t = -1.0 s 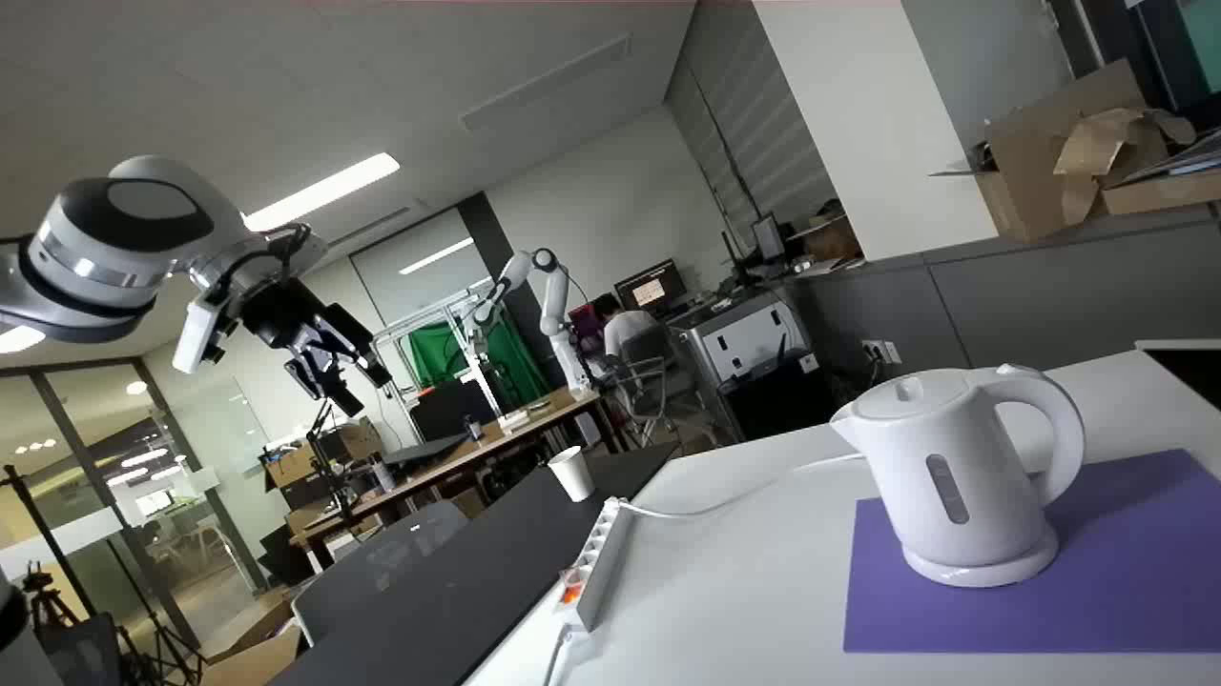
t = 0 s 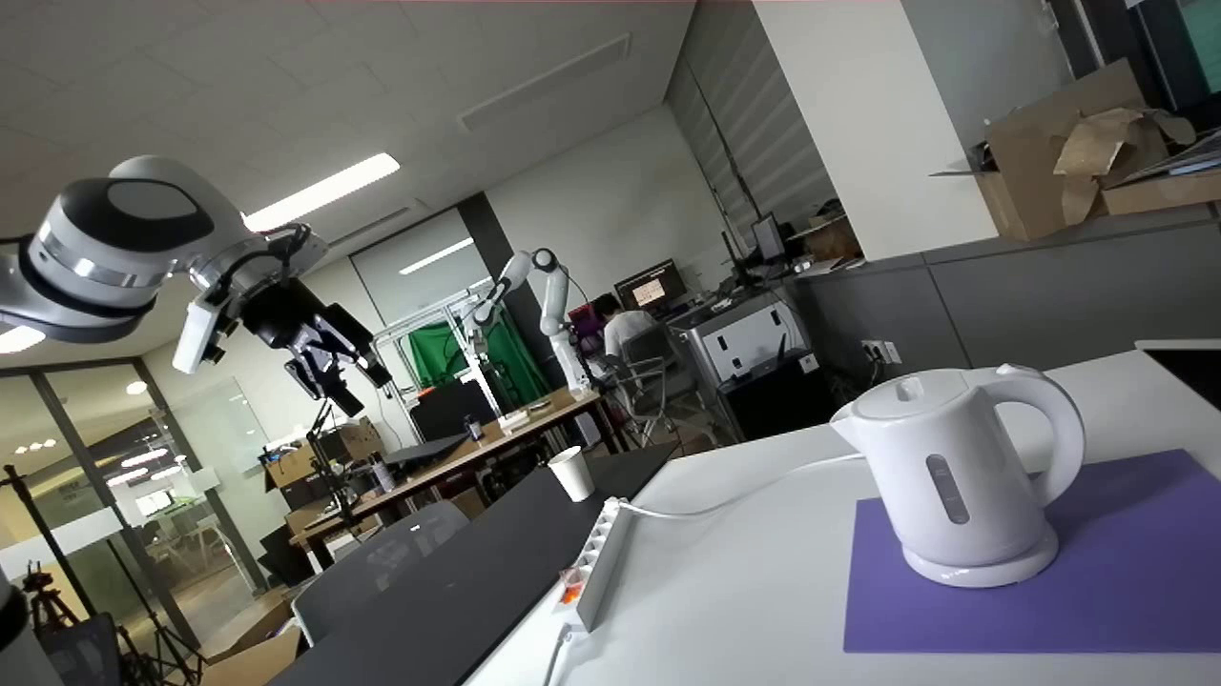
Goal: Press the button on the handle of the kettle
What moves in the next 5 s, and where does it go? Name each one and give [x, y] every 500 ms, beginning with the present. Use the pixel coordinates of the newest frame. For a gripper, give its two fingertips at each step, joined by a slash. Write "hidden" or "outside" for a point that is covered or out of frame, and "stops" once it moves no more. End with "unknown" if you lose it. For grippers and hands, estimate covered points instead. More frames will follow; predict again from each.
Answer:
gripper: [386, 381]/[359, 409] [421, 348]/[399, 379] [504, 254]/[494, 301] [526, 252]/[516, 300] [525, 252]/[516, 300] [571, 227]/[553, 275] [740, 162]/[707, 211] [922, 162]/[902, 175] [998, 204]/[997, 204] [1006, 206]/[1006, 206] [1004, 235]/[1004, 235]

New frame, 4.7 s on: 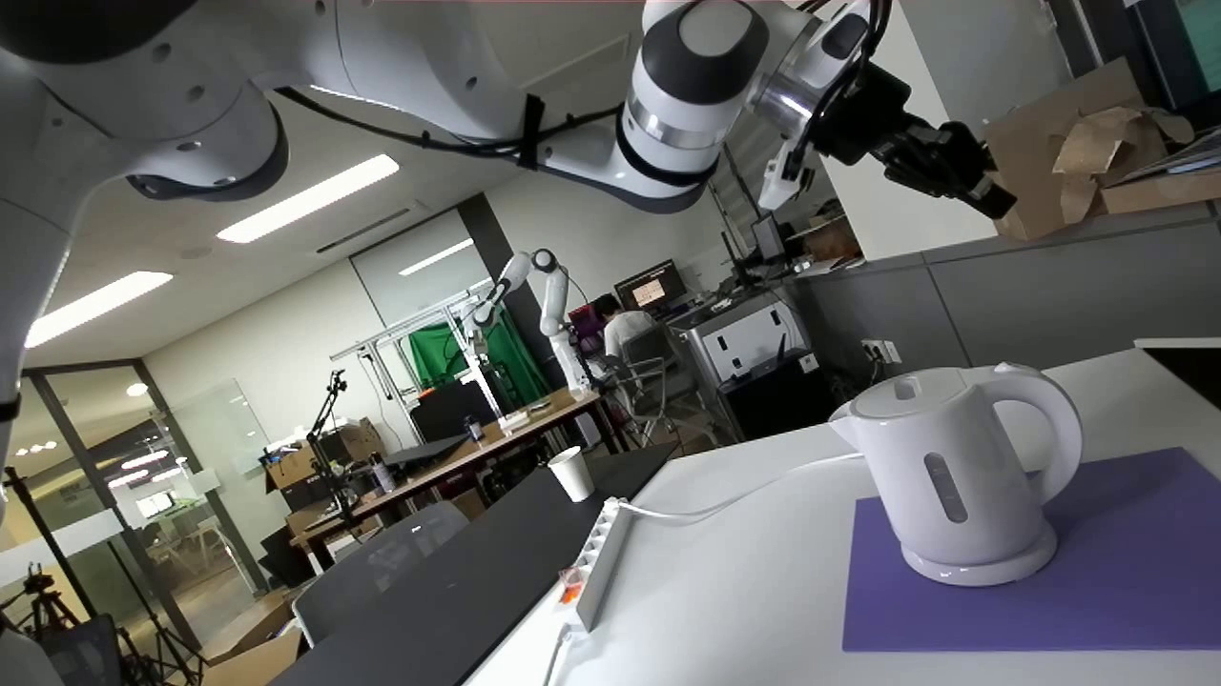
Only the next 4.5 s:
gripper: [1006, 206]/[1005, 206] [1007, 280]/[1006, 280] [1013, 326]/[1013, 326] [1017, 345]/[1016, 345] [1021, 356]/[1020, 356] [1017, 360]/[1016, 359] [1002, 354]/[1002, 354] [992, 278]/[987, 278] [965, 254]/[938, 261] [935, 218]/[897, 237]

